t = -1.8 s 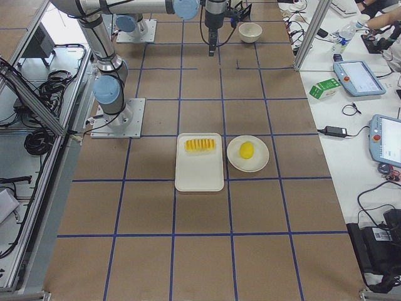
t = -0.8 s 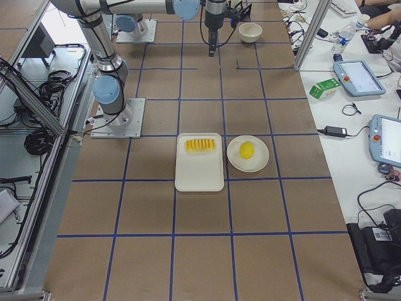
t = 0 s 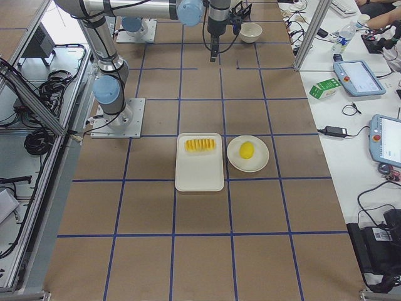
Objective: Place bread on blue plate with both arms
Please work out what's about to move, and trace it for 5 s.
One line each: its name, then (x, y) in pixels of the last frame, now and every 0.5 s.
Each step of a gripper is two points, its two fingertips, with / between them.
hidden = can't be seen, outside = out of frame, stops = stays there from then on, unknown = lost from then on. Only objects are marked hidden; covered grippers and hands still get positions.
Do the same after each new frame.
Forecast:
ridged yellow bread: (200, 145) (200, 145) (200, 145) (200, 145) (200, 145) (200, 145) (200, 145) (200, 145) (201, 144) (204, 142) (214, 127)
robot's right gripper: (213, 49)/(213, 61) (214, 74)/(212, 88) (213, 103)/(214, 119) (211, 125)/(211, 141) (207, 132)/(207, 147) (206, 135)/(206, 150) (205, 138)/(205, 153) (203, 138)/(203, 153) (203, 141)/(203, 151) (206, 142)/(206, 146) (218, 132)/(218, 135)

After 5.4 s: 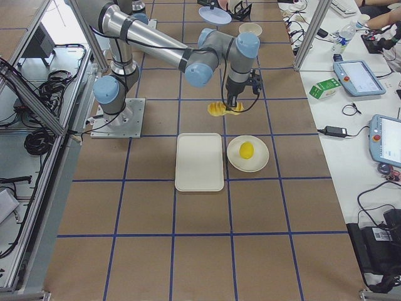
ridged yellow bread: (226, 108) (225, 86) (224, 66) (223, 61) (222, 56) (220, 55) (219, 57) (218, 59) stops
blue plate: (215, 15) (217, 36) (218, 55) (219, 59) (219, 62) stops
robot's left gripper: (212, 9)/(212, 9) (217, 33)/(217, 33) (217, 47)/(217, 47) (219, 51)/(219, 51) (222, 40)/(223, 44) (222, 15)/(223, 21) outside/(216, 0) outside stops
robot's right gripper: (228, 109)/(228, 111) (231, 79)/(231, 80) (227, 66)/(227, 67) (225, 57)/(225, 58) (224, 54)/(224, 55) (222, 55)/(222, 56) (221, 58)/(221, 59) (219, 57)/(220, 64) (220, 54)/(221, 64) (226, 48)/(226, 60) (227, 42)/(227, 55)

